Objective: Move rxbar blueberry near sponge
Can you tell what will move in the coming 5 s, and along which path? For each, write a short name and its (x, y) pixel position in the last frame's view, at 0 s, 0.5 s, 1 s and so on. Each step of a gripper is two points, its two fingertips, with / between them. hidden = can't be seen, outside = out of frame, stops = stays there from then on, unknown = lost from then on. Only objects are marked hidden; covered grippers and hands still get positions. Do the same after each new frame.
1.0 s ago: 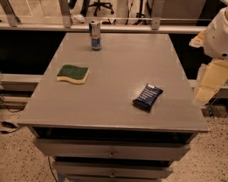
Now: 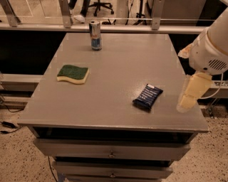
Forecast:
dark blue rxbar blueberry: (148, 96) (148, 96) (148, 96) (148, 96) (148, 96) (148, 96) (147, 96) (146, 91) (144, 79) (137, 76) (114, 69)
yellow-fingered robot gripper: (181, 110)/(179, 55) (169, 115)/(170, 63) (159, 116)/(161, 68) (150, 116)/(155, 71) (144, 117)/(150, 73) (142, 112)/(147, 83) (142, 108)/(145, 88) (142, 104)/(145, 83) (141, 91)/(143, 70) (134, 88)/(136, 68) (111, 80)/(113, 61)

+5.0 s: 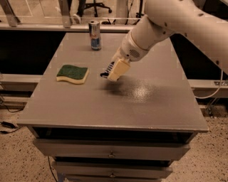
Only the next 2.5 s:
dark blue rxbar blueberry: (114, 69) (101, 70) (94, 71) (93, 71) (92, 76) (92, 76)
yellow-fingered robot gripper: (111, 80)/(113, 61) (98, 80)/(100, 63) (92, 81)/(93, 64) (90, 81)/(92, 63) (89, 85)/(94, 56) (101, 84)/(106, 49)

